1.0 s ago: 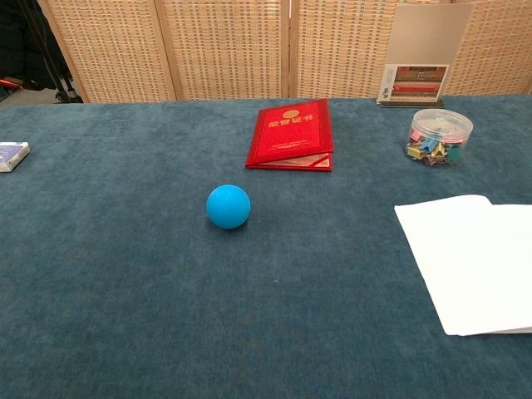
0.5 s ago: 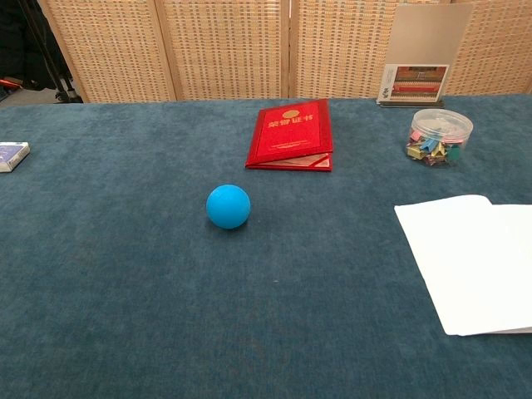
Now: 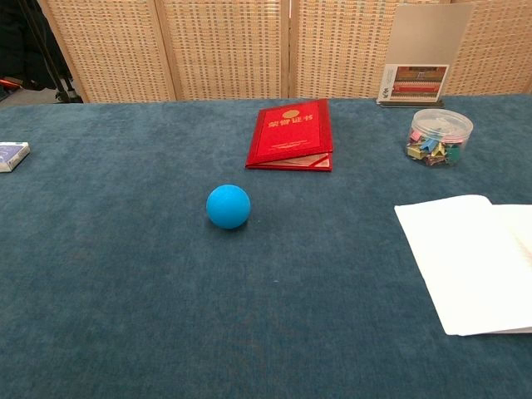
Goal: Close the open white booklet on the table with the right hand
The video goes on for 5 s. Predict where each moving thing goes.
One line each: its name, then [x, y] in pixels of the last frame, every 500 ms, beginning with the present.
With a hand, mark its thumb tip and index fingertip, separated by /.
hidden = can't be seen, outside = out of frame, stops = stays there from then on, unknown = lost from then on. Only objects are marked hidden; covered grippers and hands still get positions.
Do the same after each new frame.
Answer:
white booklet with yellow spine: [477, 262] [477, 262] [477, 262] [477, 262] [477, 261] [477, 260] [474, 241] [479, 217] [504, 189] [513, 166] [518, 172]
right robot hand: outside [530, 320]/[484, 235] [530, 326]/[462, 243] [514, 327]/[441, 256] [510, 320]/[442, 255] [504, 314]/[439, 255] [495, 286]/[437, 251] [504, 258]/[449, 224] [527, 228]/[492, 175] outside outside

